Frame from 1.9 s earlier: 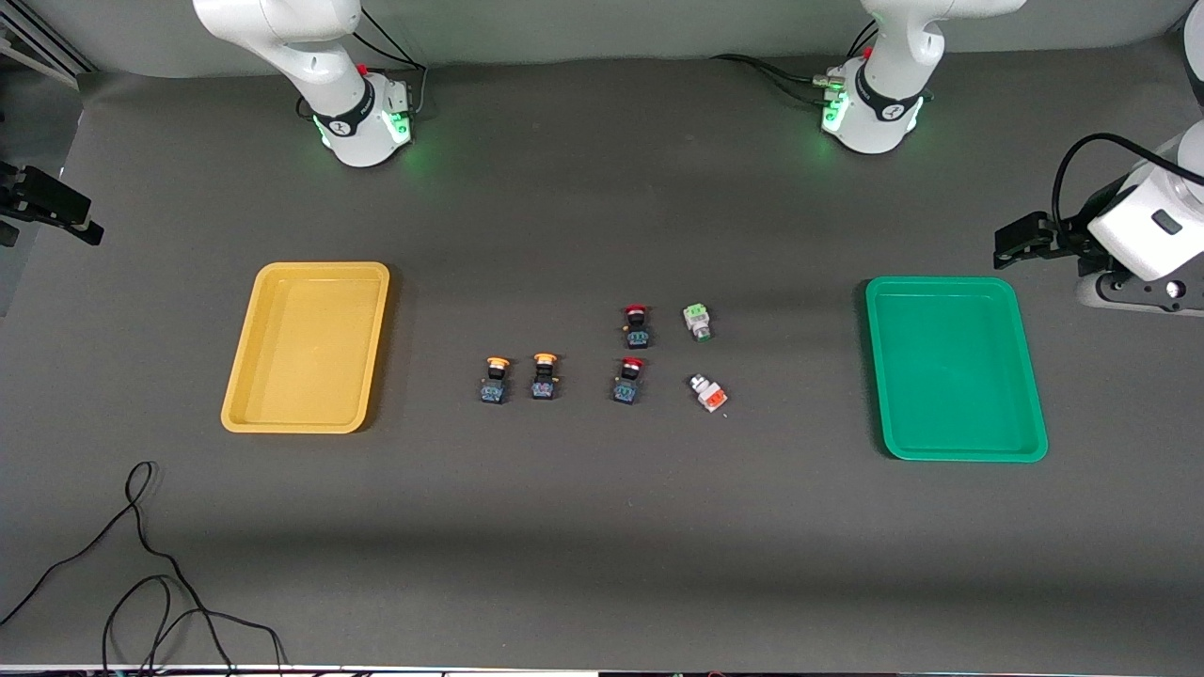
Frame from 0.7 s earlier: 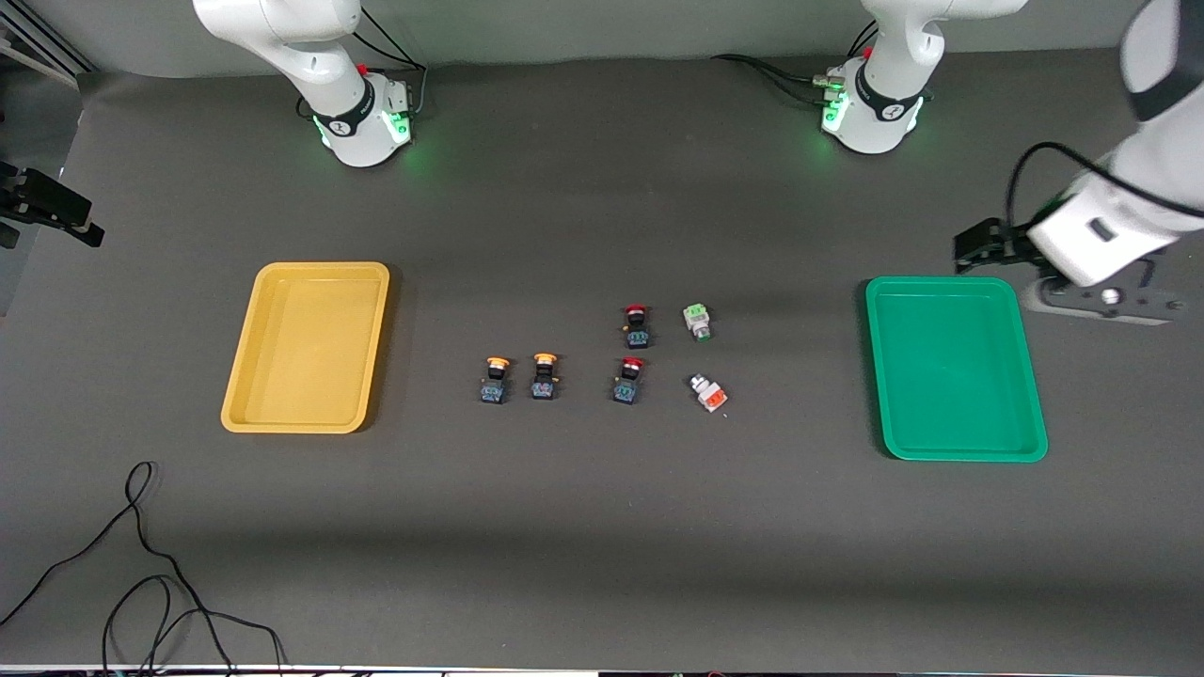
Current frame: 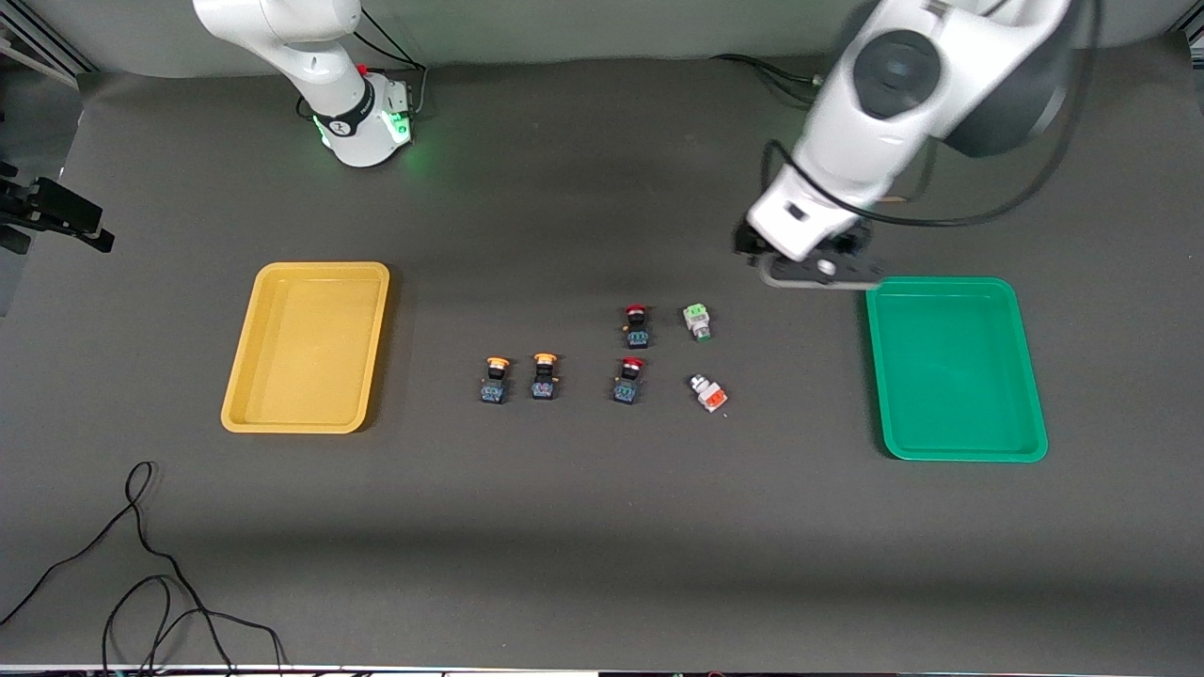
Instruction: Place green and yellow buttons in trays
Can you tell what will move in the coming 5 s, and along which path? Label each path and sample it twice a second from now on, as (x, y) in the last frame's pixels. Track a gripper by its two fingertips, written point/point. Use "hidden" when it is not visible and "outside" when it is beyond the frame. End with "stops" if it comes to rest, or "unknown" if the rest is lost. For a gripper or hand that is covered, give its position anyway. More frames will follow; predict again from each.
white button with green top: (698, 322) (698, 322) hidden hidden hidden hidden (775, 299) (919, 314) (984, 337) (943, 356) (914, 365)
robot's left gripper: (756, 261)/(823, 262) (701, 249)/(764, 250) (684, 305)/(737, 305) (676, 325)/(725, 321) (673, 321)/(715, 314) (688, 331)/(709, 327) (745, 309)/(771, 305) (900, 310)/(928, 309) (965, 335)/(991, 336) (912, 356)/(935, 358) (911, 362)/(950, 364)
robot's right gripper: (30, 247)/(108, 246) (52, 256)/(126, 254) (54, 259)/(129, 258) (48, 259)/(125, 258) (70, 265)/(143, 264) (178, 283)/(244, 285) (288, 324)/(348, 331) (386, 369)/(441, 377) (451, 383)/(500, 391) (471, 387)/(518, 394) (482, 393)/(503, 397)

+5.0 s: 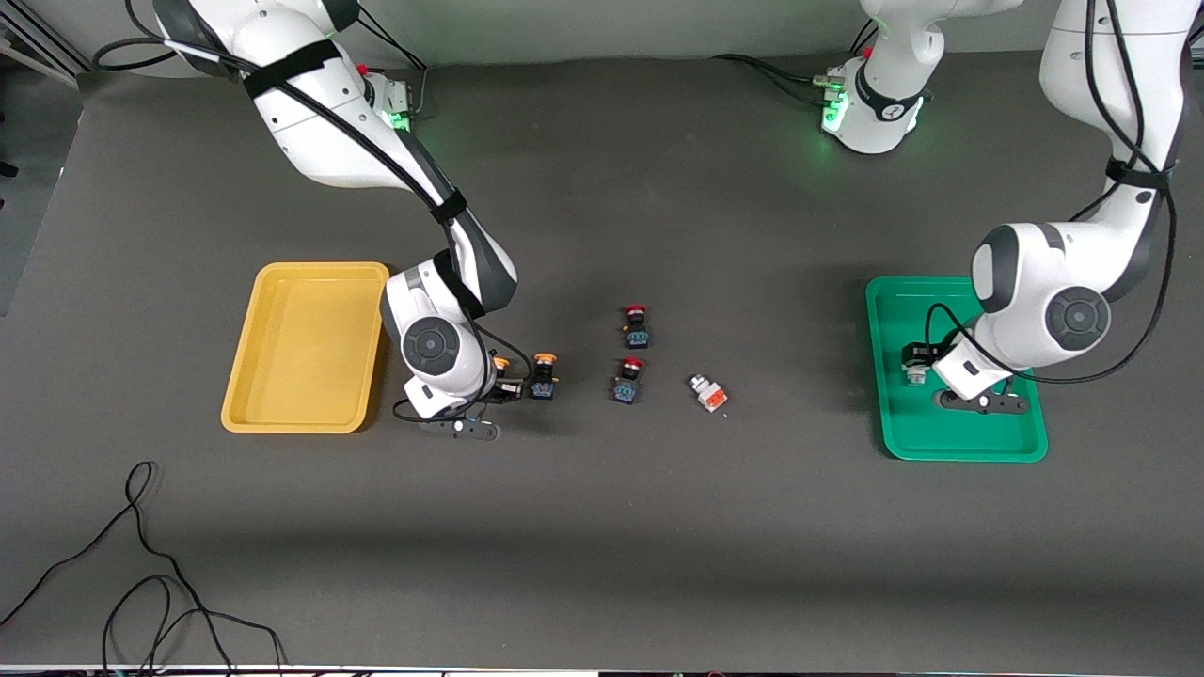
white button with orange top: (707, 393) (707, 393) (707, 393) (707, 393) hidden hidden hidden hidden (777, 377) (901, 338) (1020, 337)
yellow-capped black button: (499, 380) (431, 360) (318, 351) (274, 351) (310, 354) (329, 359) stops
robot's left gripper: (910, 362)/(946, 364) (951, 357)/(1011, 361) (913, 362)/(979, 357) (753, 365)/(810, 348) (695, 368)/(743, 338) (689, 395)/(730, 369) (693, 399)/(724, 379) (710, 410)/(728, 398) (777, 373)/(801, 364) (879, 339)/(905, 335) (1028, 330)/(1055, 329)
robot's right gripper: (481, 392)/(505, 396) (443, 378)/(465, 382) (282, 359)/(307, 359) (267, 364)/(289, 363) (301, 368)/(322, 367) (309, 370)/(343, 367) (295, 358)/(344, 354) (370, 357)/(425, 362) (481, 388)/(533, 395) (521, 385)/(567, 388) (530, 386)/(553, 389)

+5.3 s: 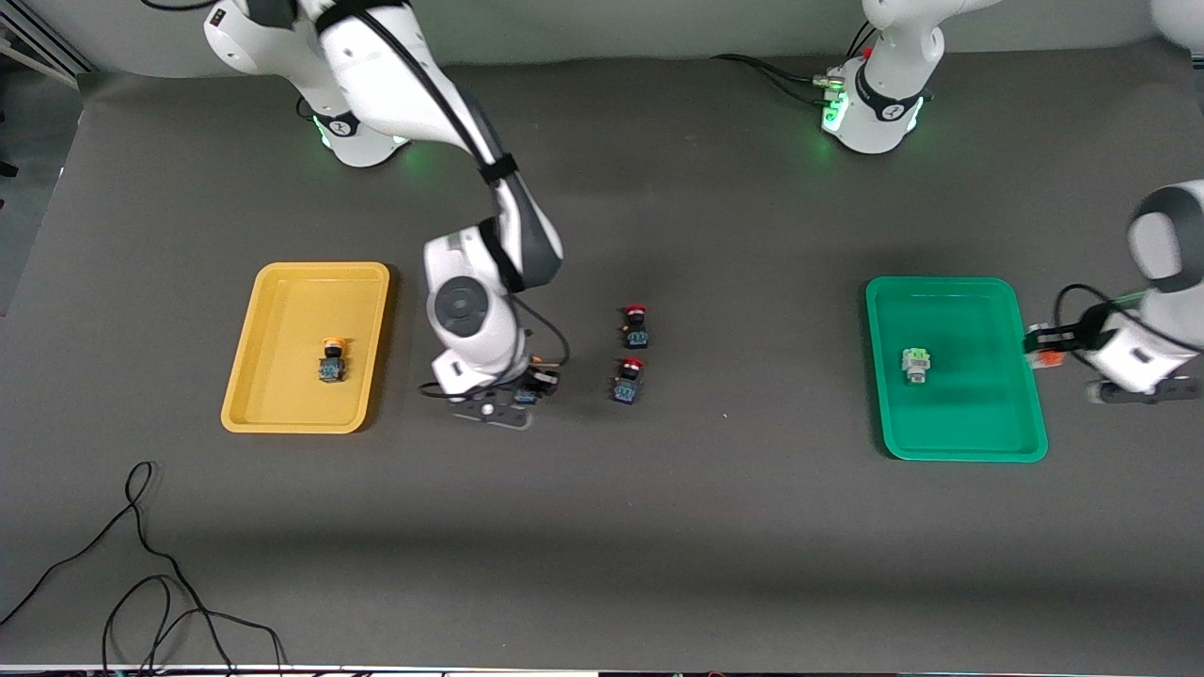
white button with orange top: (1046, 348) (981, 353) stops
yellow-capped black button: (530, 384) (361, 345) (242, 350) (247, 359) (281, 364) stops
robot's left gripper: (1030, 346)/(1054, 345) (969, 354)/(990, 353) (995, 352)/(1049, 352) (1077, 321)/(1147, 322) (1063, 279)/(1142, 284) (982, 270)/(1060, 276) (993, 263)/(1071, 269) stops
robot's right gripper: (519, 389)/(540, 393) (358, 349)/(383, 351) (236, 360)/(260, 356) (237, 370)/(261, 366) (277, 375)/(298, 370) (269, 381)/(307, 372) (246, 373)/(290, 359) (183, 340)/(236, 324) (64, 286)/(138, 276) stops

